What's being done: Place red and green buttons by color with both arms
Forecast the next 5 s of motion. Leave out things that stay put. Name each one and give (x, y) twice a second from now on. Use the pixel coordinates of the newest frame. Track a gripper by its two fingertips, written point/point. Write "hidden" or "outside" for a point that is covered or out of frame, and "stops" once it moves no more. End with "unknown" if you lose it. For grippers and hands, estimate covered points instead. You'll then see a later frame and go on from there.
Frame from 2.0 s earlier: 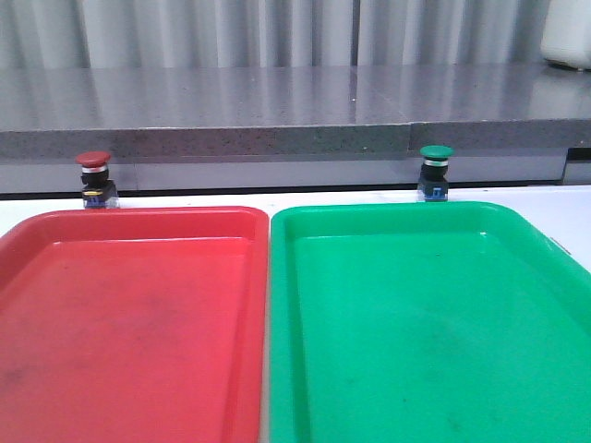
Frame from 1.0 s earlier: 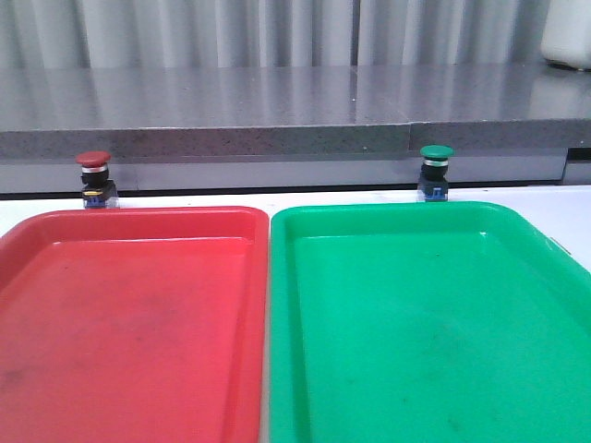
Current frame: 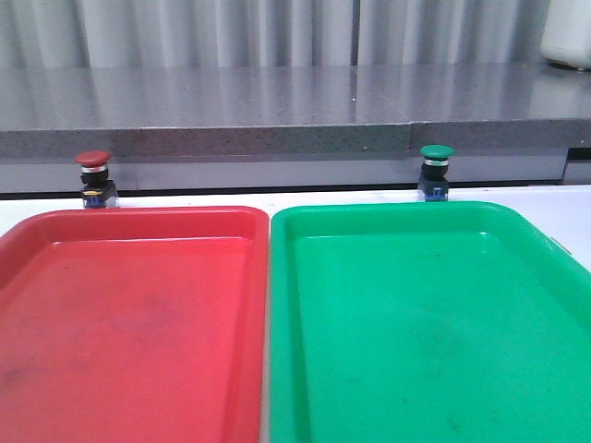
red push button: (97, 182) (97, 182) (97, 182) (97, 182) (97, 182) (97, 182) (96, 178) (92, 148) (85, 143) (83, 202) (99, 285)
left gripper: outside outside outside outside (5, 61)/(30, 59) (36, 122)/(86, 123) (63, 170)/(132, 173) (68, 144)/(117, 144) (66, 143)/(105, 139) (58, 204)/(106, 197) (69, 285)/(125, 277)

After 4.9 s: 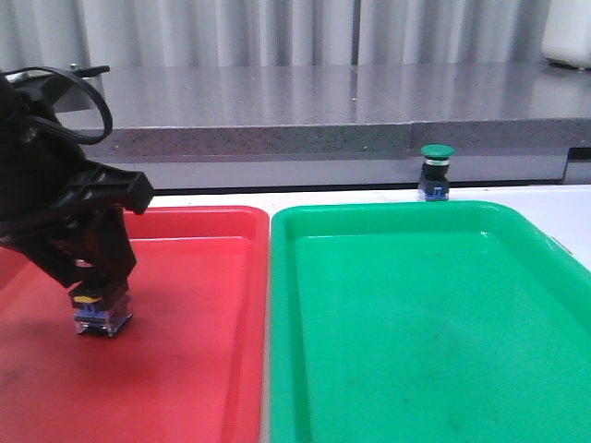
green push button: (435, 174) (435, 174) (435, 174) (435, 174) (435, 174) (435, 174) (435, 174) (435, 174) (435, 174) (435, 174) (437, 162)
left gripper: (69, 285)/(125, 277) (64, 281)/(132, 274) (63, 189)/(137, 183) outside outside outside outside outside outside outside outside
right gripper: outside outside outside outside outside outside outside (485, 121)/(555, 102) (429, 156)/(491, 142) (414, 175)/(460, 164) (422, 165)/(457, 157)

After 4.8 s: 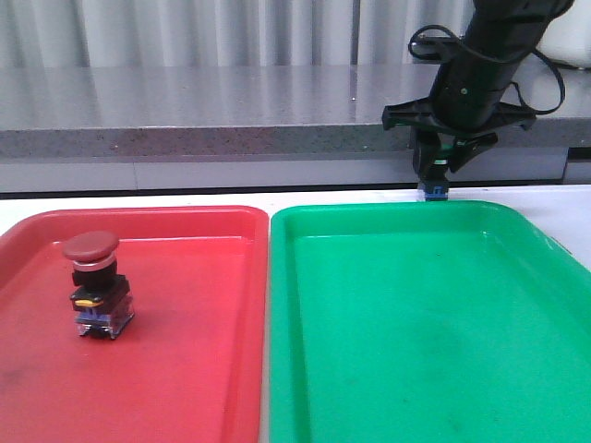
green push button: (435, 174) (443, 133) (442, 198) (442, 274) (443, 279) stops
right gripper: (420, 179)/(452, 172) (428, 134)/(466, 125) (427, 199)/(470, 188) (427, 277)/(473, 264) (420, 276)/(483, 261) (495, 181)/(535, 167) outside outside outside outside outside

